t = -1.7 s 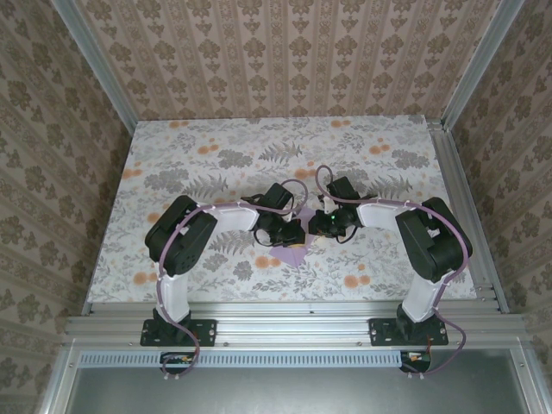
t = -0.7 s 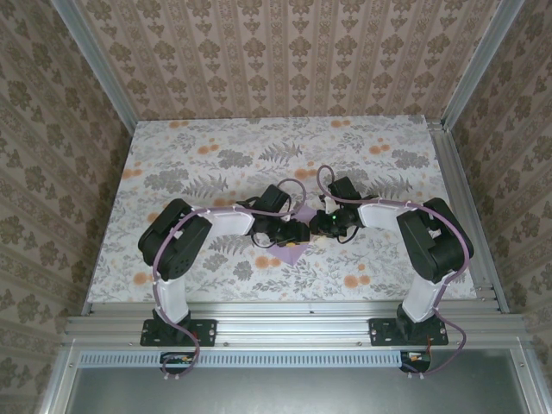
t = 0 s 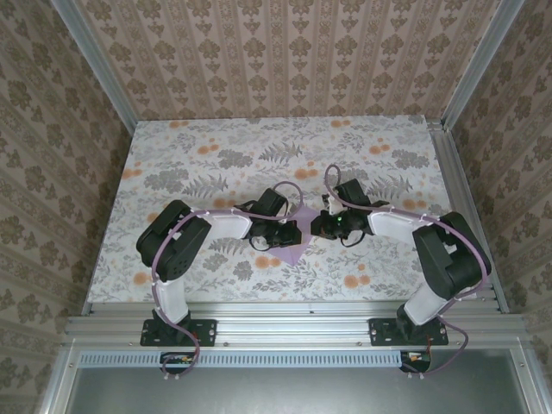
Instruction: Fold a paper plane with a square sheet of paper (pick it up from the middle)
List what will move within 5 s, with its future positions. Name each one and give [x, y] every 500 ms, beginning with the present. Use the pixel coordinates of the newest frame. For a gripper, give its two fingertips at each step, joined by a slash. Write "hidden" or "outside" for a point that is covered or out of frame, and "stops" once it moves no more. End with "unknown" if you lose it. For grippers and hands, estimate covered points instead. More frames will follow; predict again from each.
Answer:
robot's left gripper: [299, 242]/[300, 242] [299, 242]/[300, 242] [299, 242]/[299, 242] [299, 240]/[300, 240] [294, 241]/[295, 241] [293, 240]/[294, 240] [288, 232]/[288, 231] [279, 219]/[281, 218] [293, 224]/[294, 224] [296, 232]/[297, 231] [296, 232]/[297, 232]
robot's right gripper: [309, 233]/[311, 233] [303, 240]/[304, 240] [304, 243]/[304, 243] [304, 242]/[305, 243] [304, 243]/[304, 243] [304, 243]/[305, 243] [304, 243]/[305, 243] [304, 243]/[305, 243] [306, 243]/[306, 243] [308, 244]/[309, 245] [312, 243]/[313, 244]

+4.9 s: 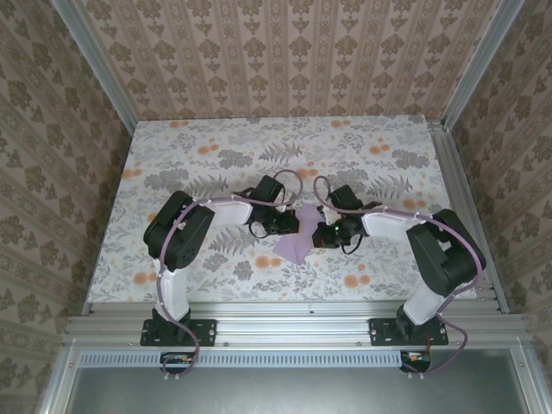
robot's right gripper: [313, 245]/[314, 245] [292, 245]/[293, 245] [294, 254]/[295, 254] [295, 257]/[295, 258] [294, 263]/[295, 263] [295, 268]/[295, 268] [298, 278]/[299, 278] [295, 260]/[295, 260] [298, 264]/[299, 264] [308, 249]/[315, 252] [311, 245]/[319, 249]

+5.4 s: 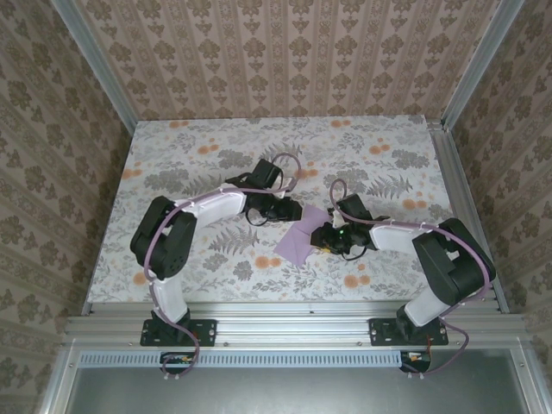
robot's left gripper: [293, 218]/[300, 218] [282, 233]/[292, 232] [276, 234]/[288, 232] [278, 230]/[290, 225] [284, 224]/[295, 218] [293, 226]/[303, 220] [296, 223]/[305, 217] [297, 227]/[305, 222] [301, 227]/[303, 226] [301, 226]/[301, 226] [303, 220]/[303, 220]
robot's right gripper: [310, 243]/[317, 246] [308, 241]/[312, 243] [301, 242]/[302, 243] [297, 236]/[298, 236] [296, 234]/[297, 234] [298, 234]/[299, 235] [302, 237]/[302, 237] [305, 238]/[306, 238] [307, 239]/[307, 239] [308, 241]/[316, 247] [305, 236]/[313, 246]

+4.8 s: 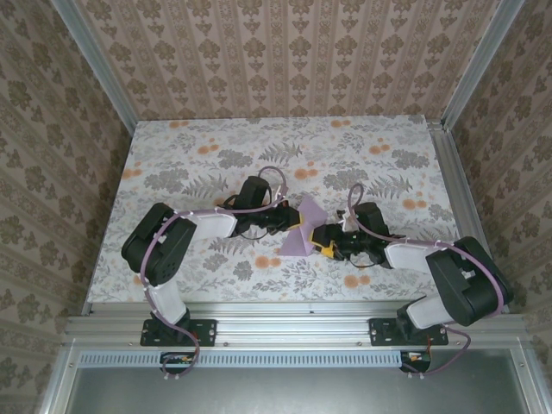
robot's left gripper: [302, 222]/[302, 222] [304, 217]/[304, 217] [297, 218]/[298, 218] [296, 219]/[296, 219] [293, 219]/[296, 216] [281, 204]/[292, 198] [261, 208]/[274, 201] [239, 225]/[251, 216] [234, 234]/[246, 225] [262, 227]/[272, 223] [284, 227]/[290, 226]
robot's right gripper: [308, 240]/[316, 248] [303, 234]/[308, 242] [303, 233]/[307, 243] [304, 233]/[306, 239] [306, 238]/[306, 239] [333, 222]/[333, 222] [347, 224]/[348, 224] [309, 241]/[313, 239] [287, 251]/[300, 247] [314, 241]/[328, 242] [318, 240]/[331, 243]

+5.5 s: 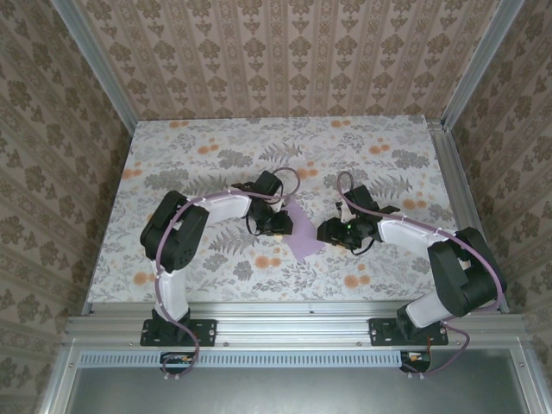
robot's right gripper: [319, 238]/[332, 243] [315, 237]/[328, 242] [308, 233]/[321, 238] [306, 235]/[317, 240] [310, 235]/[319, 240] [312, 233]/[319, 239] [308, 233]/[314, 239] [311, 239]/[316, 243] [317, 243]/[319, 244] stops

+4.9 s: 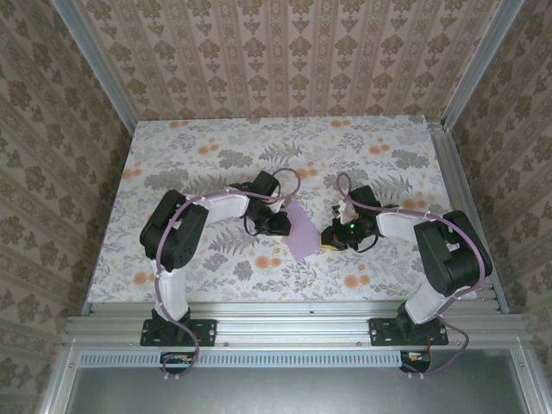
robot's right gripper: [319, 244]/[320, 245] [311, 243]/[312, 243] [300, 239]/[300, 239] [296, 237]/[296, 238] [293, 238]/[294, 238] stops

